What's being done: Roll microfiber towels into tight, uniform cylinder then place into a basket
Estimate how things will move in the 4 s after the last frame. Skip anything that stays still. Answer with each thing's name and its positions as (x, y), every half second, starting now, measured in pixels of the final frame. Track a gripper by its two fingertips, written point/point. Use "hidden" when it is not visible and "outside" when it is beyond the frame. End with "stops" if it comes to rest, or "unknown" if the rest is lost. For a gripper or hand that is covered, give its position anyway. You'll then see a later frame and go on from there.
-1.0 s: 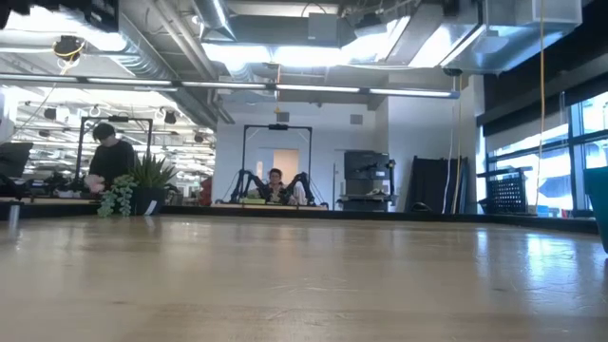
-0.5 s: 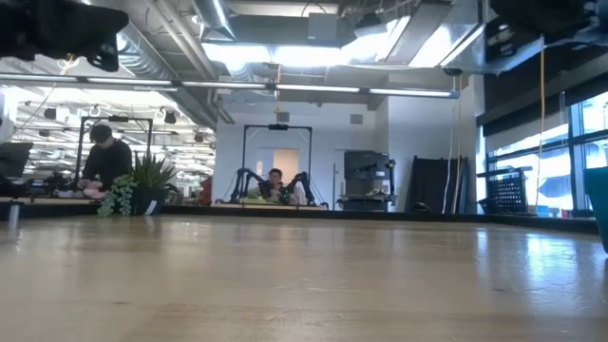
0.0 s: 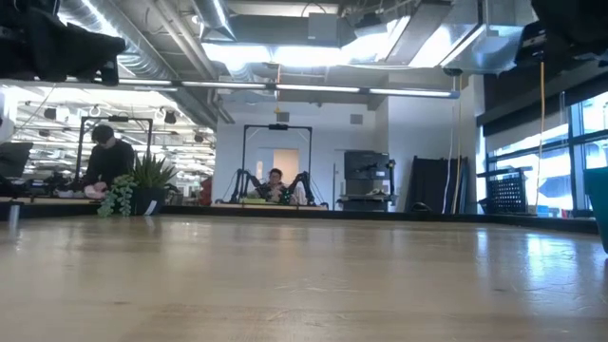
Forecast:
robot's right gripper: outside (528, 59)/(527, 59) stops

